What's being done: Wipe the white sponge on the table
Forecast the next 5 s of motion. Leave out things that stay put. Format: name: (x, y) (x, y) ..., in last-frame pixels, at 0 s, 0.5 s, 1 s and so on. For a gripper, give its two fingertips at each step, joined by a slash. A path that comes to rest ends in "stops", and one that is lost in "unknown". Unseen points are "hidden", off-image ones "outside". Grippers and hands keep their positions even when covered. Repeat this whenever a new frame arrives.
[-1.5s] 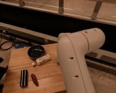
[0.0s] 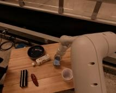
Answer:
pale blue-white sponge: (57, 62) (62, 59) (62, 58) (59, 59) (58, 61) (63, 60) (61, 58) (59, 60) (62, 64) (67, 63) (60, 60)
robot's right gripper: (57, 59)/(58, 59) (62, 57)/(63, 58) (64, 55)/(65, 55) (59, 55)/(60, 55) (58, 58)/(59, 58) (64, 58)/(65, 59) (62, 56)/(63, 56) (59, 58)/(59, 58) (63, 62)/(63, 62) (67, 60)/(68, 61) (61, 57)/(61, 58)

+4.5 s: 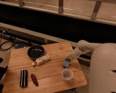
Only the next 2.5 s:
pale blue-white sponge: (67, 63) (60, 60) (56, 61) (55, 61) (55, 60) (54, 60)
robot's right gripper: (67, 60)/(68, 61) (61, 57)/(61, 58) (56, 59)/(56, 59) (61, 60)/(62, 60) (61, 58)/(62, 59) (53, 57)/(54, 58)

